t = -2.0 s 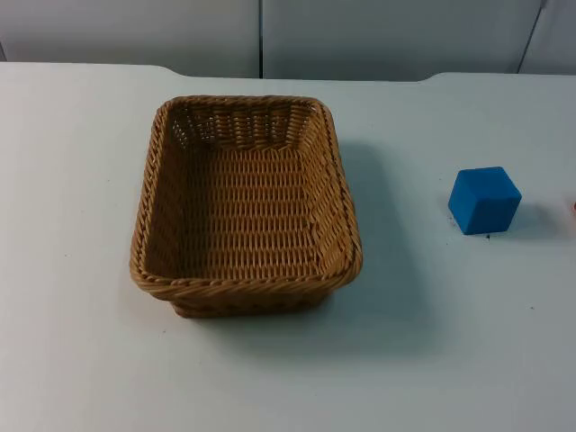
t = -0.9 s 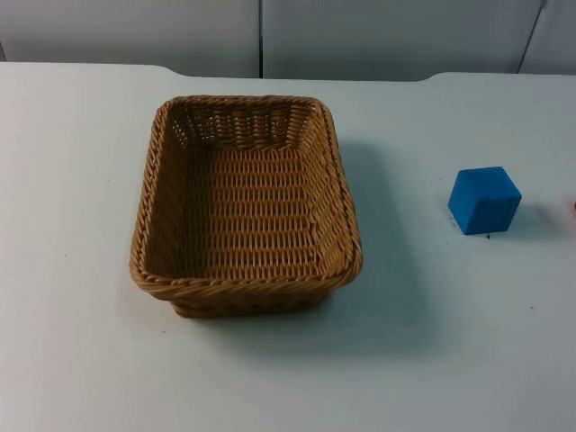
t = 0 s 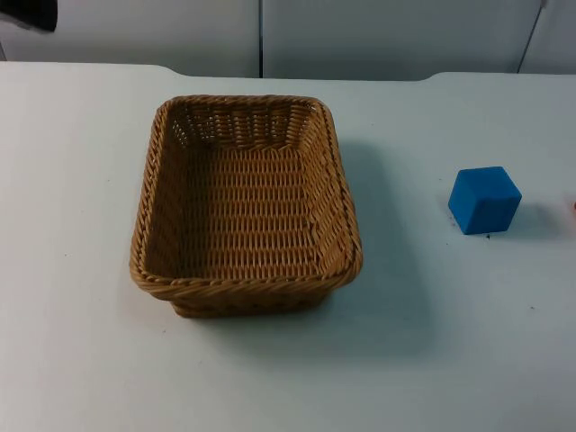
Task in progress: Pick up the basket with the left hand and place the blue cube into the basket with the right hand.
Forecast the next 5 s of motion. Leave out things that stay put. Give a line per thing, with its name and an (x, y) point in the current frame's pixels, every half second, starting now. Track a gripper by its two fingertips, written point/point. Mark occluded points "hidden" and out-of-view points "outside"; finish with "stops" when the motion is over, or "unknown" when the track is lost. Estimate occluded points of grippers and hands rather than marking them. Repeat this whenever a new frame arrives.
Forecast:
brown wicker basket: (246, 205) (246, 205) (246, 205) (246, 205) (246, 205) (249, 206) (264, 207) (266, 200) (265, 133) (248, 173) (248, 169)
left gripper: (52, 30)/(0, 49) (127, 67)/(23, 89) (179, 142)/(84, 154) (212, 159)/(127, 174) (224, 201)/(143, 217) (239, 206)/(173, 215) (210, 203)/(194, 204) (209, 187)/(193, 191) (200, 121)/(179, 124) (182, 161)/(160, 164) (180, 158)/(159, 161)

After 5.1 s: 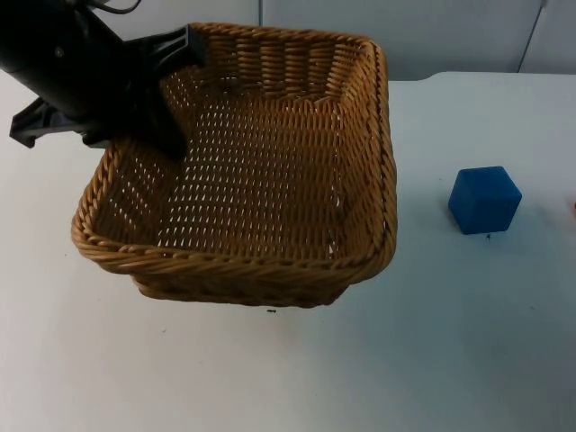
brown wicker basket: (248, 168) (248, 163) (249, 158) (249, 158) (250, 157) (250, 155) (250, 154) stops
blue cube: (484, 201) (484, 201) (484, 201) (484, 201) (484, 201) (484, 201) (484, 201) (486, 196) (497, 170) hidden hidden
left gripper: (180, 158)/(158, 160) (181, 154)/(159, 157) (182, 151)/(160, 154) (182, 151)/(160, 154) (182, 150)/(160, 153) (182, 149)/(160, 152) (182, 148)/(160, 150) stops
right gripper: outside outside outside (511, 98)/(574, 100) (478, 156)/(562, 157) (449, 194)/(537, 194) (426, 193)/(508, 193) (431, 200)/(509, 199) (455, 175)/(516, 171) outside outside

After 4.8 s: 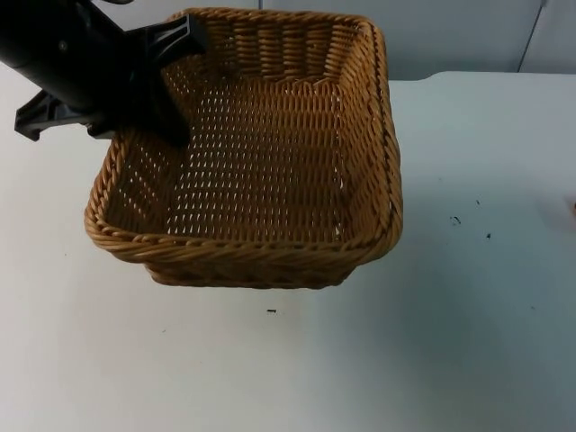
blue cube: hidden hidden (355, 13) (324, 47) (310, 75) (285, 87) (278, 94) (276, 101) (275, 108) (272, 102) (270, 96)
right gripper: outside outside outside (284, 52)/(342, 42) (273, 82)/(331, 71) (251, 96)/(307, 83) (243, 100)/(304, 86) (240, 102)/(306, 88) (237, 104)/(309, 90) (257, 63)/(322, 49) (277, 21)/(335, 7)

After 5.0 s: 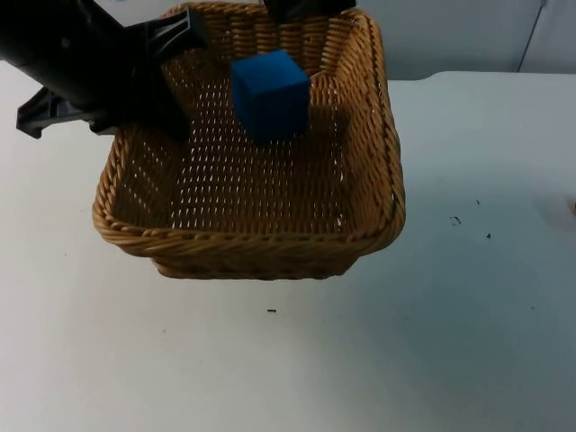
brown wicker basket: (255, 144) (247, 166) (239, 188) (241, 196) (244, 200) (248, 206) stops
blue cube: (270, 96) (262, 122) (254, 148) (254, 158) (256, 165) (256, 171) stops
left gripper: (185, 140)/(164, 144) (180, 161)/(161, 165) (176, 182)/(158, 186) (179, 191)/(162, 194) (184, 197)/(169, 200) (193, 195)/(165, 203) (204, 172)/(152, 183) (204, 53)/(141, 68) outside outside outside

